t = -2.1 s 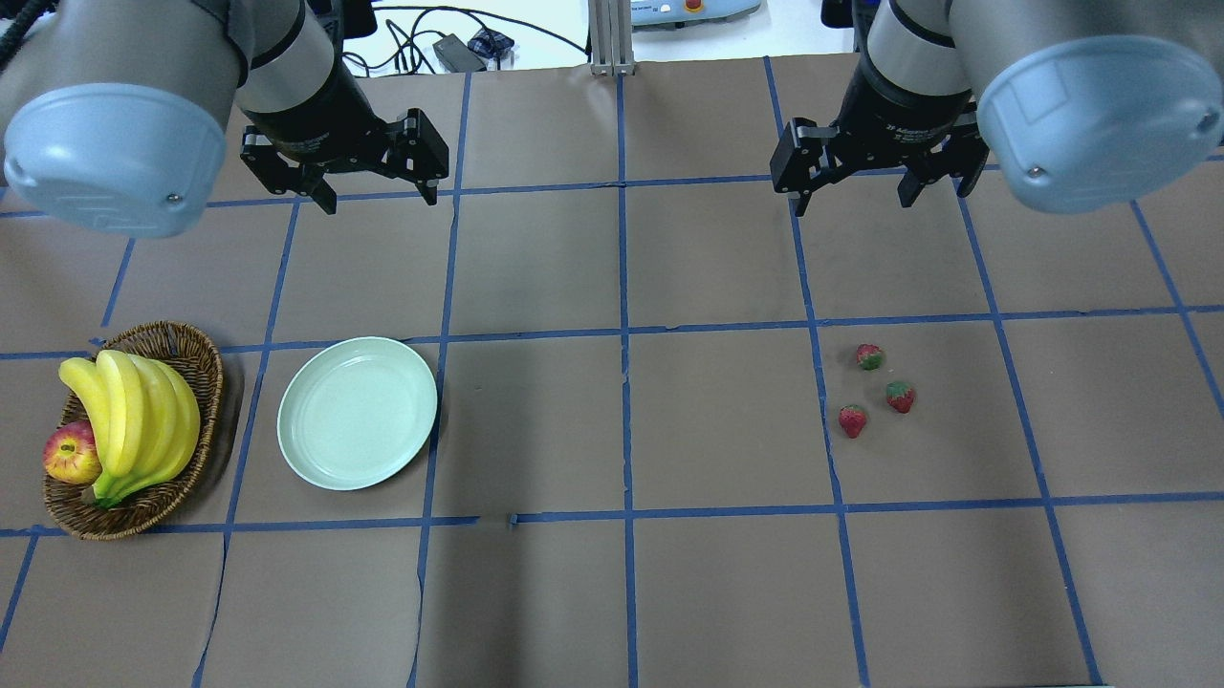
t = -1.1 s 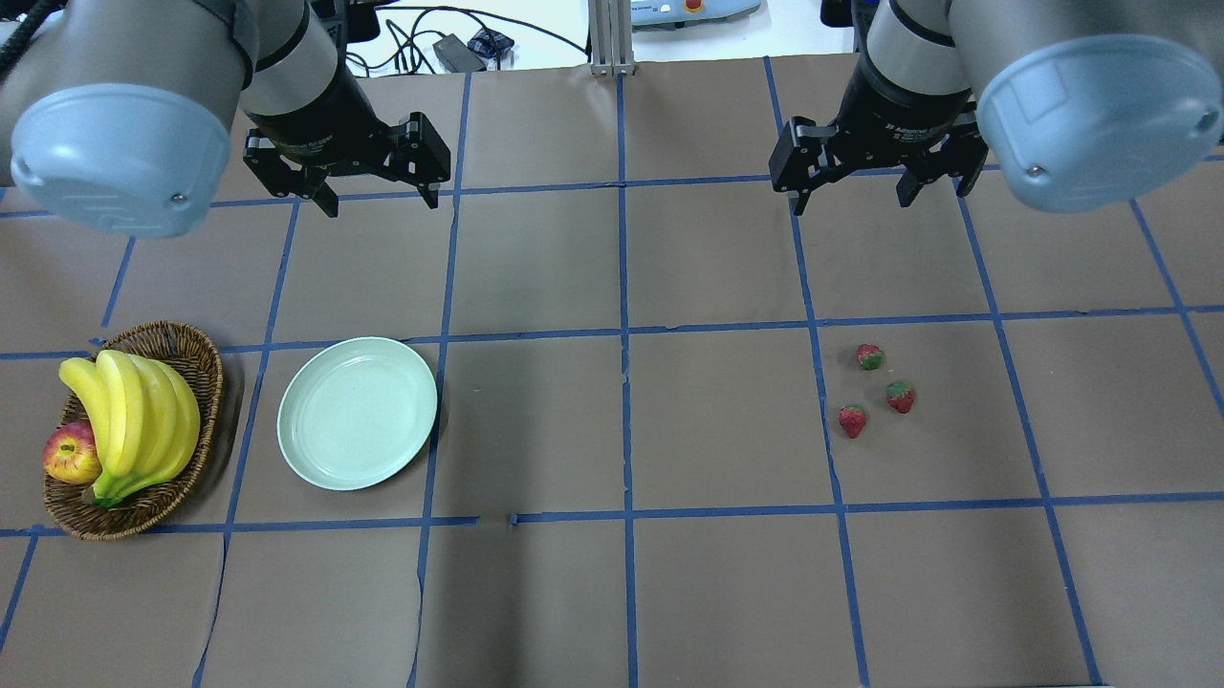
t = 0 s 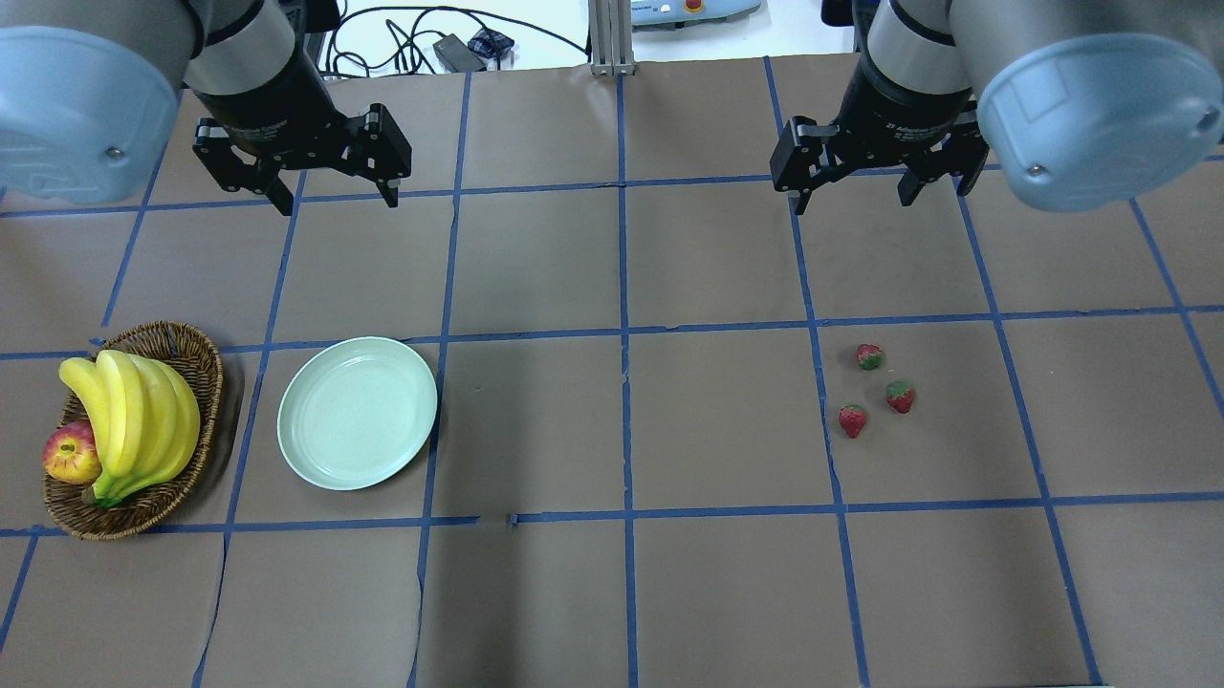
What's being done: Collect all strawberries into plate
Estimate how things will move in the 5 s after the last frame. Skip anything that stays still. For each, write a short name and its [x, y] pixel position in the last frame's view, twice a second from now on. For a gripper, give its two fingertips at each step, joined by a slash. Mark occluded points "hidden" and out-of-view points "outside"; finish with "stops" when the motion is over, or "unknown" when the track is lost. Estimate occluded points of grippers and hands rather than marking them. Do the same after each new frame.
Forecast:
red strawberry: [868, 355] [868, 355] [868, 355] [868, 355] [868, 355] [868, 355] [868, 355] [870, 357] [855, 350] [834, 340] [735, 354]
robot's right gripper: [798, 205]/[895, 197] [799, 206]/[896, 199] [803, 214]/[898, 207] [855, 256]/[940, 251] [840, 316]/[912, 304] [833, 345]/[900, 331] [837, 357]/[902, 345] [840, 363]/[895, 353] [855, 362]/[878, 358] [820, 347]/[843, 343] [699, 339]/[724, 338]

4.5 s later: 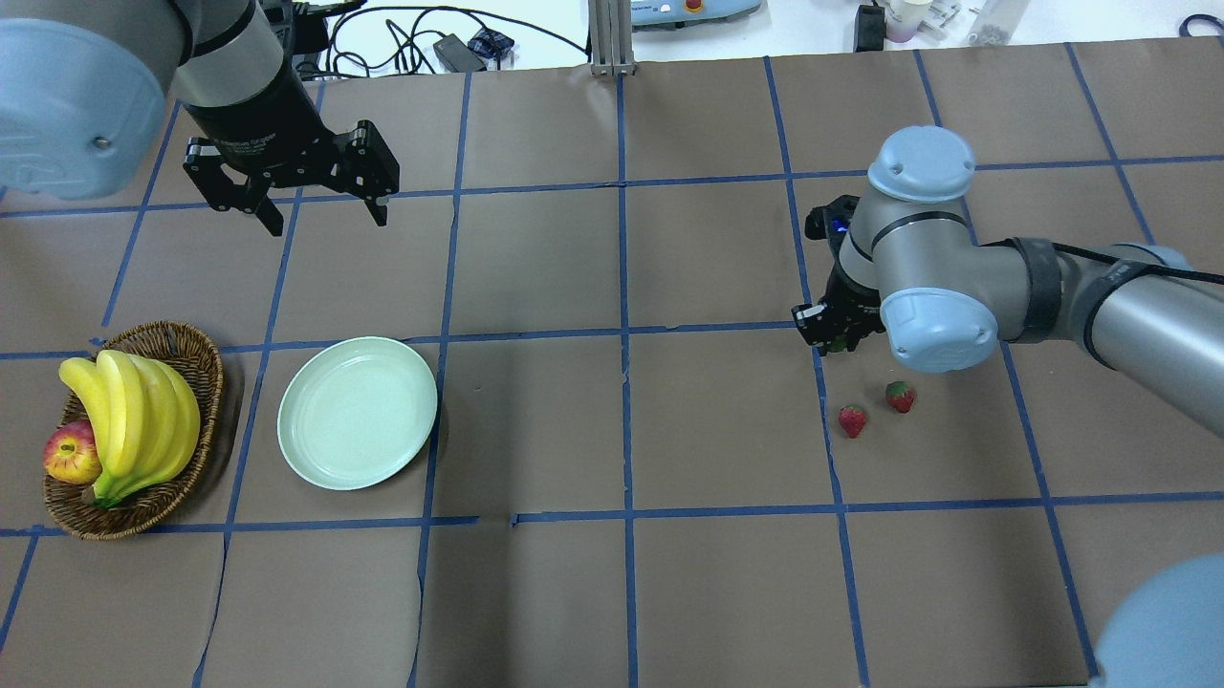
red strawberry: [834, 340] [734, 354] [634, 367] [553, 380] [554, 391] [554, 402] stops
robot's left gripper: [284, 229]/[379, 218] [284, 229]/[379, 218] [284, 229]/[380, 218] [285, 230]/[381, 219] [283, 228]/[379, 217] [273, 212]/[371, 201] [283, 197]/[380, 190] [324, 182]/[417, 182] [329, 187]/[421, 188] [329, 195]/[420, 196] [329, 198]/[420, 199]
robot's right gripper: [819, 347]/[843, 343] [698, 339]/[723, 338] [580, 351]/[605, 353] [538, 390]/[563, 393] [540, 420]/[570, 423] [532, 380]/[602, 388] [634, 287]/[708, 299] [720, 262]/[796, 270] [803, 318]/[881, 317] [870, 377]/[946, 372] [893, 411]/[966, 406]

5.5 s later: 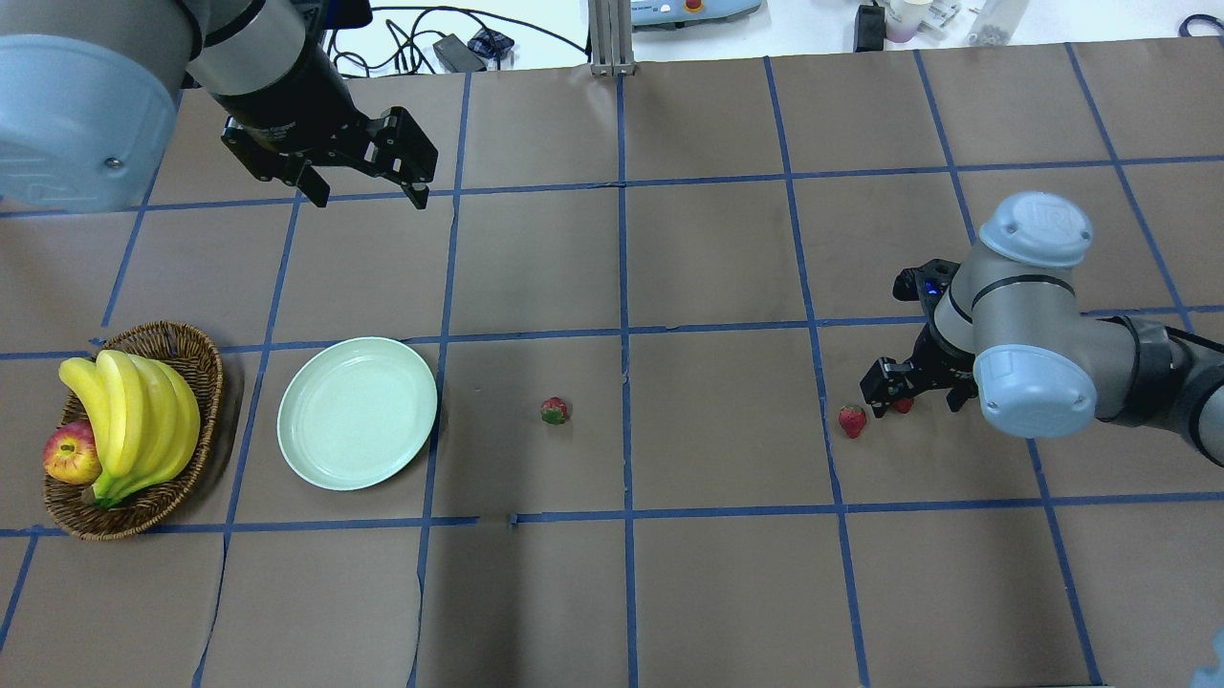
red strawberry: [901, 396] [901, 396] [904, 395] [901, 385] [858, 358] [738, 350] [627, 371] [596, 391] [599, 394] stops
robot's right gripper: [877, 408]/[945, 403] [874, 405]/[940, 400] [890, 408]/[918, 406] [895, 394]/[917, 392] [855, 365]/[876, 364] [729, 356]/[750, 357] [610, 377]/[631, 381] [576, 394]/[603, 400] [563, 386]/[630, 400] [644, 369]/[714, 382] [758, 373]/[830, 373]

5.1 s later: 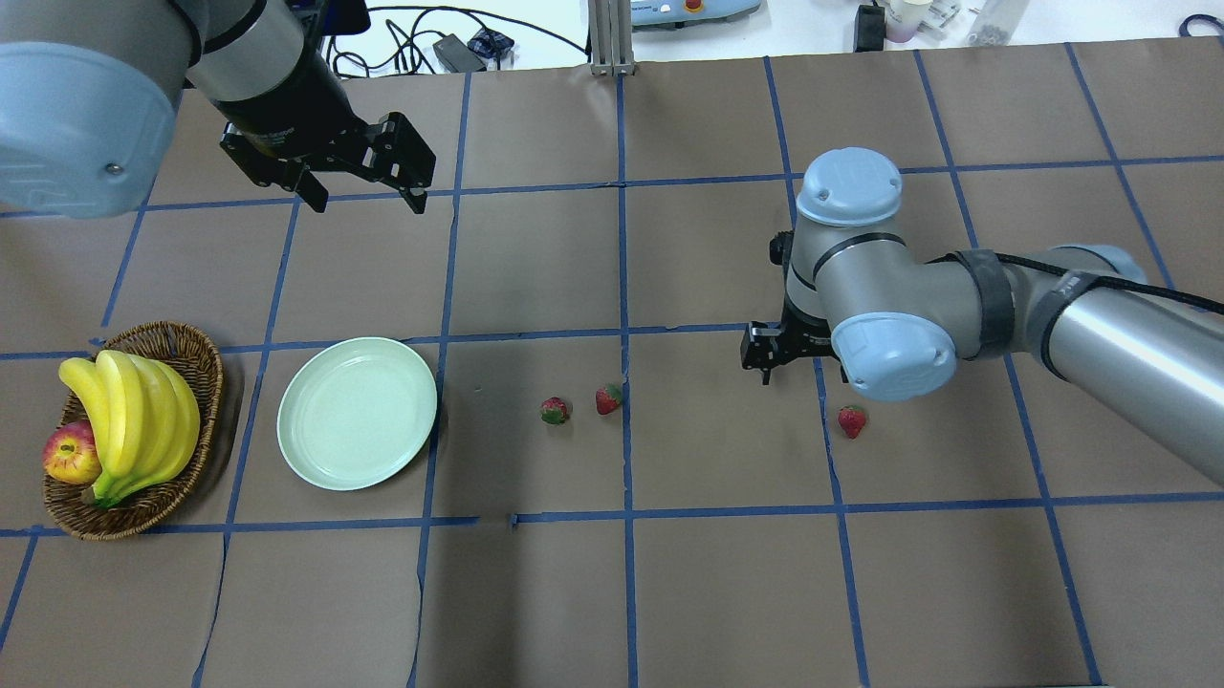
red strawberry: [853, 420] [853, 420] [853, 420] [853, 420] [847, 408] [745, 389] [632, 394] [547, 405] [531, 406] [516, 407] [509, 408]
robot's right gripper: [769, 377]/[841, 376] [804, 413]/[876, 409] [816, 424]/[876, 419] [823, 431]/[872, 426] [833, 419]/[856, 417] [743, 380]/[766, 382] [606, 398]/[629, 403] [526, 409]/[548, 415] [505, 404]/[527, 411] [485, 405]/[507, 413] [471, 396]/[523, 414]

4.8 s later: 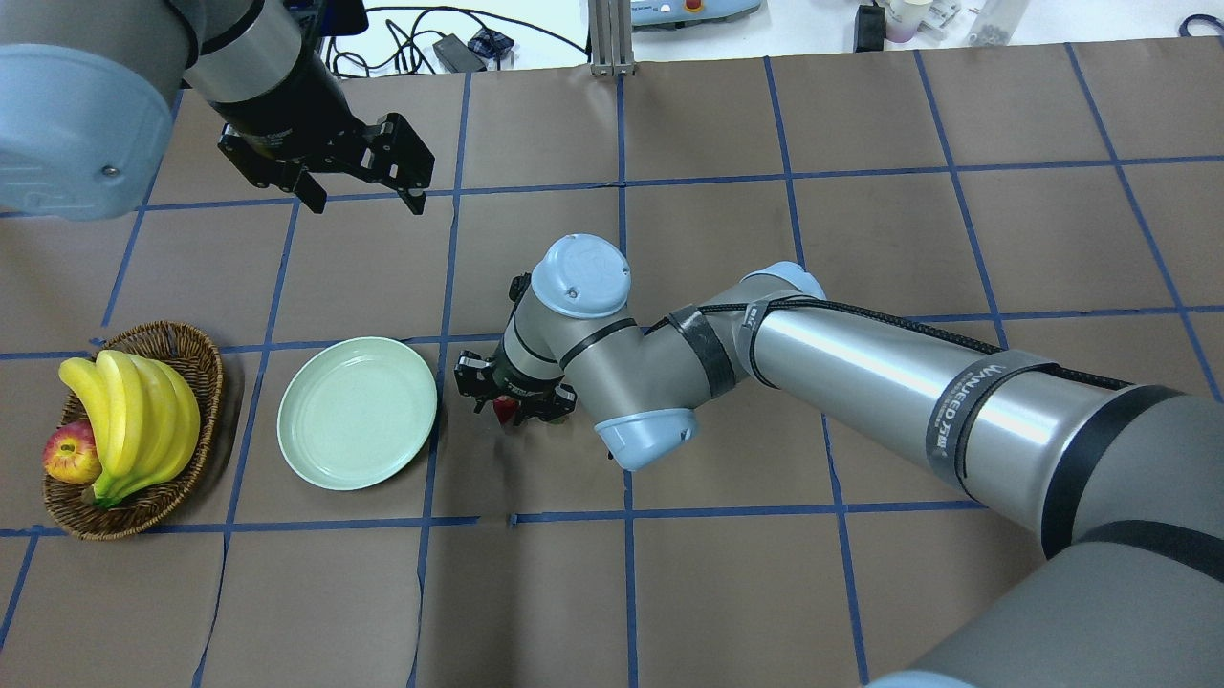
robot's left gripper: [326, 206]/[418, 206] [327, 206]/[418, 207] [324, 205]/[415, 205] [321, 204]/[412, 203] [323, 209]/[415, 209] [327, 222]/[418, 220] [325, 220]/[416, 219] [324, 221]/[416, 219] [330, 226]/[421, 223] [368, 253]/[455, 241] [414, 308]/[492, 277]
robot's right gripper: [483, 405]/[511, 414] [467, 383]/[535, 405] [518, 346]/[591, 366] [655, 287]/[734, 302] [809, 247]/[898, 245] [878, 210]/[985, 209] [870, 174]/[976, 175] [875, 181]/[982, 179] [883, 185]/[990, 182] stops

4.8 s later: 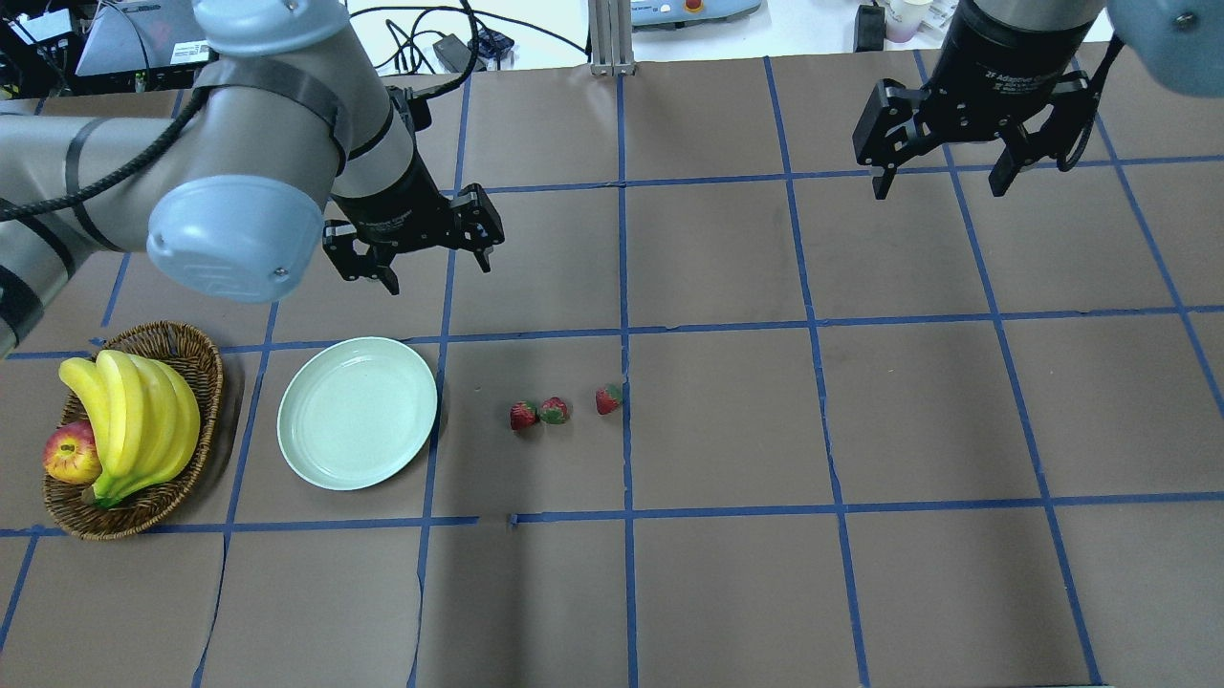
red strawberry: [524, 415] [524, 415] [524, 415] [524, 415] [524, 415] [524, 415] [524, 415] [524, 415] [501, 410] [445, 397] [389, 385]
robot's left gripper: [397, 284]/[480, 263] [428, 341]/[498, 300] [453, 393]/[502, 337] [472, 429]/[503, 368] [493, 434]/[514, 373] [506, 438]/[527, 378] [513, 448]/[529, 388] [517, 443]/[528, 403] [521, 423]/[525, 409] [507, 411]/[510, 399] [438, 393]/[443, 381]

